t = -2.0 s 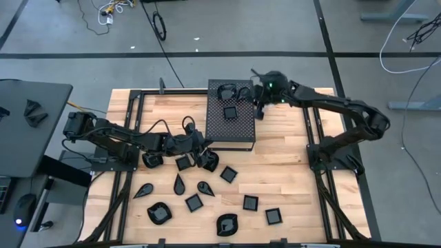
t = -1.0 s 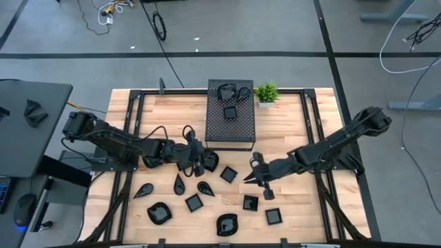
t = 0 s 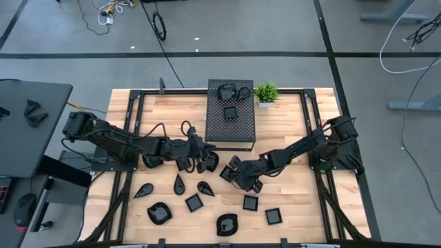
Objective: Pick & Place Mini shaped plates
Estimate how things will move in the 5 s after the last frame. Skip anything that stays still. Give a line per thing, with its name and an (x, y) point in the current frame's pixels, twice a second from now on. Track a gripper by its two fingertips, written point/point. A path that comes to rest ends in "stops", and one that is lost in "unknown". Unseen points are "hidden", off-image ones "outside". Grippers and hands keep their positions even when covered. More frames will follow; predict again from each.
black square mini plate: (228, 174) (229, 174) (232, 180) (232, 162) (231, 137) (229, 112) stops
robot's left gripper: (216, 147)/(216, 147) (216, 147)/(216, 147) (216, 147)/(216, 147) (216, 146)/(216, 147) (216, 147)/(216, 147) (216, 147)/(216, 147) (216, 147)/(216, 147) (216, 147)/(216, 147) (215, 147)/(216, 147) (214, 159)/(214, 160) (212, 180)/(212, 181)
robot's right gripper: (235, 180)/(233, 178) (234, 179)/(233, 177) (236, 185)/(236, 185) (232, 160)/(232, 159) (228, 120)/(228, 120) (230, 116)/(230, 115) (231, 116)/(231, 114) (232, 116)/(232, 114) (228, 126)/(228, 126) (231, 170)/(231, 170) (244, 179)/(244, 179)

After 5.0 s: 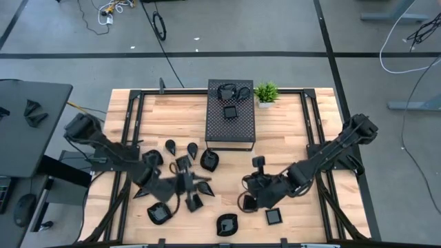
robot's left gripper: (212, 180)/(212, 181) (201, 213)/(201, 213) (162, 207)/(166, 210) (164, 208)/(174, 210) (169, 212)/(174, 213) (166, 216)/(169, 216) (162, 218)/(165, 218) (160, 220)/(163, 220) (161, 220)/(163, 220) (161, 216)/(161, 216) (193, 179)/(193, 179)
robot's right gripper: (244, 179)/(244, 179) (249, 185)/(249, 184) (245, 184)/(245, 184) (244, 184)/(244, 184) (244, 184)/(244, 184) (244, 184)/(244, 184) (245, 185)/(245, 184) (244, 185)/(244, 185) (244, 185)/(244, 185) (244, 185)/(244, 185) (257, 181)/(257, 181)

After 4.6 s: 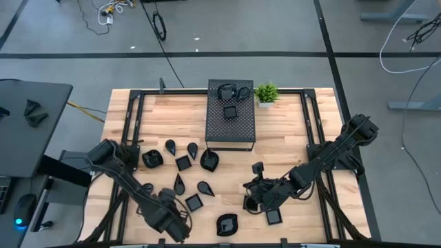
robot's left gripper: (163, 213)/(163, 213) (201, 165)/(201, 165) (223, 103)/(223, 103) (226, 100)/(226, 100) (223, 98)/(223, 99) (223, 99)/(223, 100) (223, 101)/(223, 102) (223, 99)/(224, 101) (223, 95)/(224, 103) (224, 100)/(224, 101) (212, 109)/(212, 110)
robot's right gripper: (244, 185)/(244, 185) (261, 181)/(261, 181) (266, 183)/(266, 183) stops

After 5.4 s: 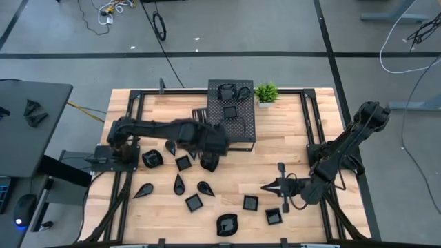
black square mini plate: (251, 203) (251, 203) (251, 203) (251, 203) (251, 203) (249, 203) (248, 202) (247, 201) (247, 201) (242, 195) (228, 167)
robot's left gripper: (209, 128)/(209, 129) (209, 132)/(209, 133) (208, 152)/(208, 152) (213, 165)/(213, 165) stops
robot's right gripper: (261, 188)/(261, 188) (261, 188)/(261, 188) (261, 190)/(261, 189) (263, 207)/(261, 203) (259, 205)/(255, 203) (257, 202)/(255, 201) (255, 203)/(255, 203) (257, 206)/(253, 205) (254, 204)/(251, 203) (251, 202)/(251, 202) (229, 157)/(229, 157)

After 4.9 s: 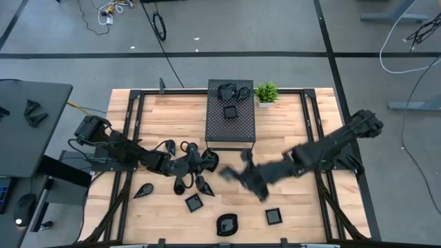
black square mini plate: (228, 174) (229, 139) (230, 111) stops
robot's left gripper: (214, 163)/(214, 163) (214, 162)/(214, 163) (214, 162)/(214, 163) (214, 162)/(214, 163) (214, 162)/(214, 163) (214, 162)/(214, 163) (214, 162)/(214, 163) (214, 162)/(214, 163) (214, 162)/(214, 163) (214, 162)/(214, 163) (216, 177)/(216, 177)
robot's right gripper: (232, 175)/(232, 175) (231, 114)/(231, 114) (232, 114)/(232, 114) (232, 115)/(232, 115) (230, 124)/(230, 117) (241, 121)/(242, 115) (240, 121)/(241, 113) (238, 123)/(239, 115) (261, 142)/(261, 133) (276, 197)/(272, 188) (284, 220)/(277, 212)

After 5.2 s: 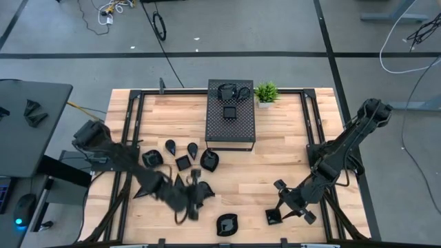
black teardrop mini plate: (205, 188) (205, 188) hidden hidden (244, 196) (244, 196) (245, 196) (245, 197) (245, 197) (246, 196) (248, 195)
robot's left gripper: (215, 195)/(215, 196) (209, 201)/(209, 205) (208, 193)/(208, 196) (208, 194)/(208, 195) (234, 194)/(234, 194) (244, 202)/(244, 202) (244, 202)/(244, 202) (244, 203)/(244, 203) (243, 203)/(243, 203) (245, 200)/(245, 201) (247, 200)/(247, 200)
robot's right gripper: (282, 219)/(276, 211) (277, 215)/(271, 206) (277, 215)/(271, 207) (275, 214)/(269, 206) (258, 196)/(254, 187) (253, 200)/(248, 193) (251, 198)/(249, 195) (251, 199)/(248, 192) (252, 198)/(249, 193) stops

